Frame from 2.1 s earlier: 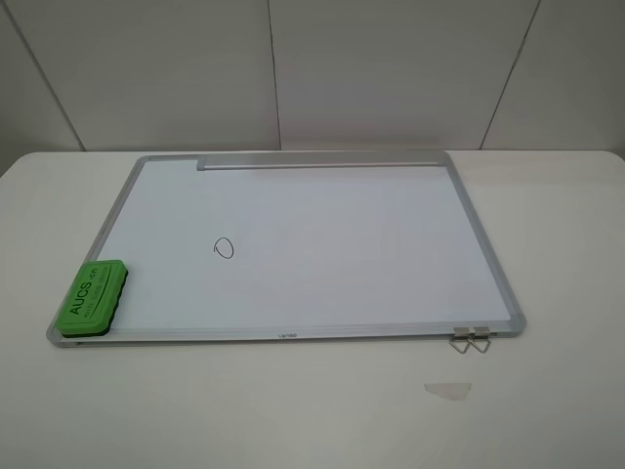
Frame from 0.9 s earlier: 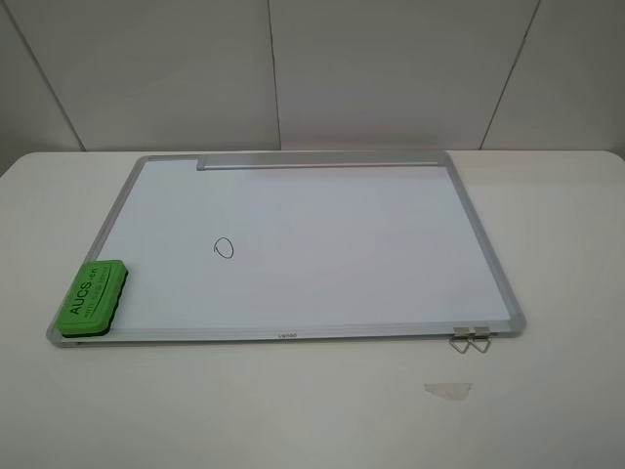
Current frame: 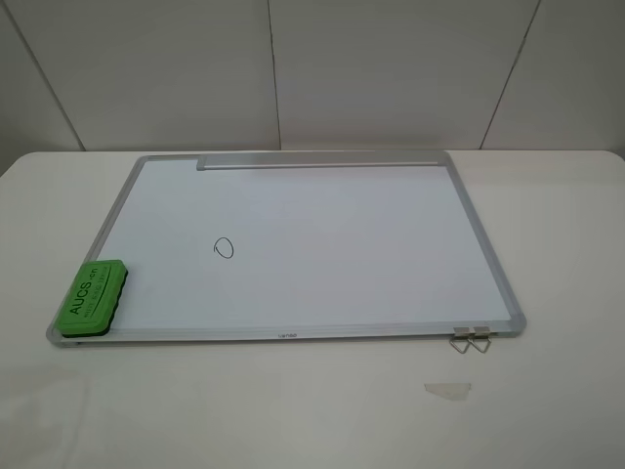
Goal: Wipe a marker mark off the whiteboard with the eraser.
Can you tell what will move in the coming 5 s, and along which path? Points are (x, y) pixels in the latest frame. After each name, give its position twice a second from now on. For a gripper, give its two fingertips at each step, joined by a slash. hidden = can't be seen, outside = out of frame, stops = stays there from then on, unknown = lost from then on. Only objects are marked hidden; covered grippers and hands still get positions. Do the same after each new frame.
green whiteboard eraser: (93, 298) (93, 298) (93, 298) (93, 298) (93, 298) (93, 298) (93, 298) (93, 298) (86, 271) (100, 246) (148, 204)
black robot gripper: outside (0, 268)/(24, 262) (0, 283)/(46, 277) (14, 304)/(82, 297) (47, 310)/(109, 300) (60, 310)/(118, 299) (62, 310)/(117, 301) (63, 310)/(116, 302) (55, 281)/(109, 275) (70, 255)/(123, 253) (120, 206)/(169, 213)

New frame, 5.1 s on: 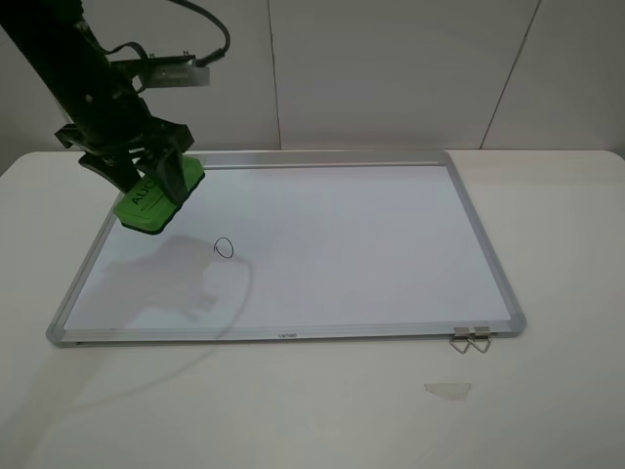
green whiteboard eraser: (160, 193) (198, 211) (235, 228) (245, 246) (231, 251) (213, 247) (214, 246) (247, 257) (197, 236) (206, 242) (220, 249)
black robot gripper: (132, 194)/(180, 203) (172, 209)/(215, 222) (213, 223)/(250, 241) (223, 241)/(257, 260) (209, 247)/(243, 266) (193, 245)/(227, 262) (194, 245)/(229, 263) (227, 254)/(262, 274) (178, 236)/(213, 251) (187, 240)/(222, 257) (201, 247)/(236, 266)

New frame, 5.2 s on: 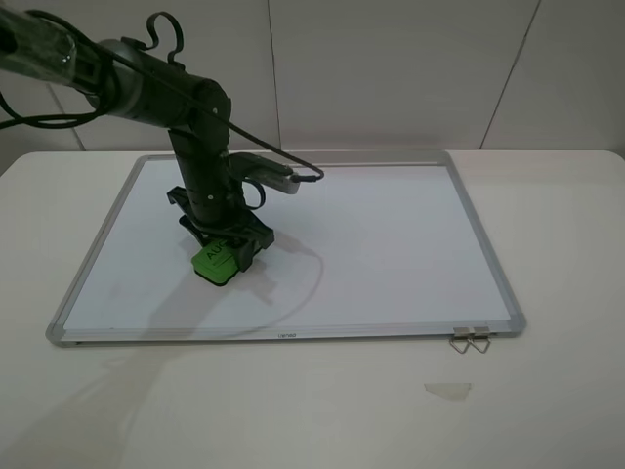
green whiteboard eraser: (227, 253) (202, 198) (121, 219) (80, 280) (68, 285) (76, 290) (84, 296) stops
black robot gripper: (208, 250)/(243, 271) (177, 200)/(222, 212) (91, 225)/(150, 231) (47, 286)/(111, 290) (36, 293)/(98, 293) (46, 299)/(105, 299) (55, 305)/(112, 305) (53, 309)/(114, 308) (14, 262)/(76, 264) outside outside

